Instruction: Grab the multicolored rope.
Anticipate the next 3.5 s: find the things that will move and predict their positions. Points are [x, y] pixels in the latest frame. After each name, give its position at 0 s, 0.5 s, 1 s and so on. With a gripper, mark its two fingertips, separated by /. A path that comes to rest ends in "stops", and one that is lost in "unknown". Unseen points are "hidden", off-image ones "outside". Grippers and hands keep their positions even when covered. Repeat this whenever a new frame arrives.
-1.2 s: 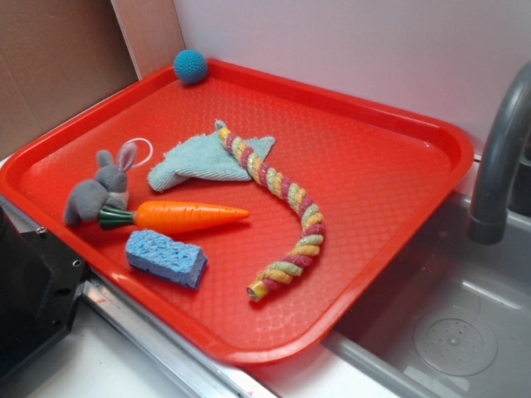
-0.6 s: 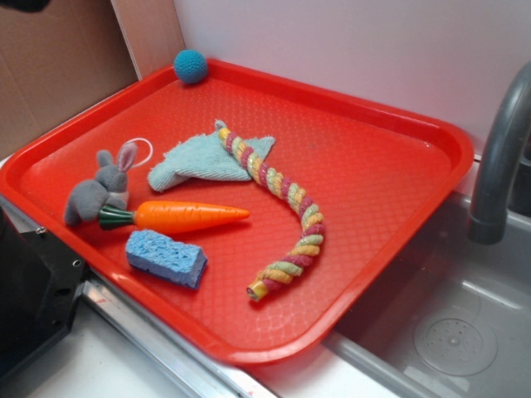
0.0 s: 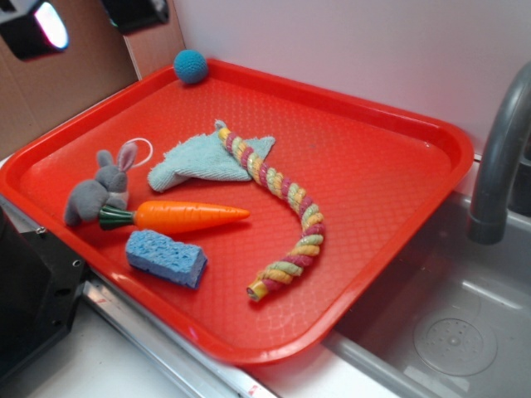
multicolored rope: [294, 197] [294, 197] [294, 197] [294, 197] [295, 198] [297, 200] [243, 143] [151, 34]
robot's right gripper: [64, 57]/[143, 34] [172, 114]/[250, 84] [237, 173]/[310, 151] [265, 214]/[336, 196] [281, 226]/[343, 212] [297, 225]/[330, 217] [249, 144]/[279, 145] [152, 22]/[179, 24]

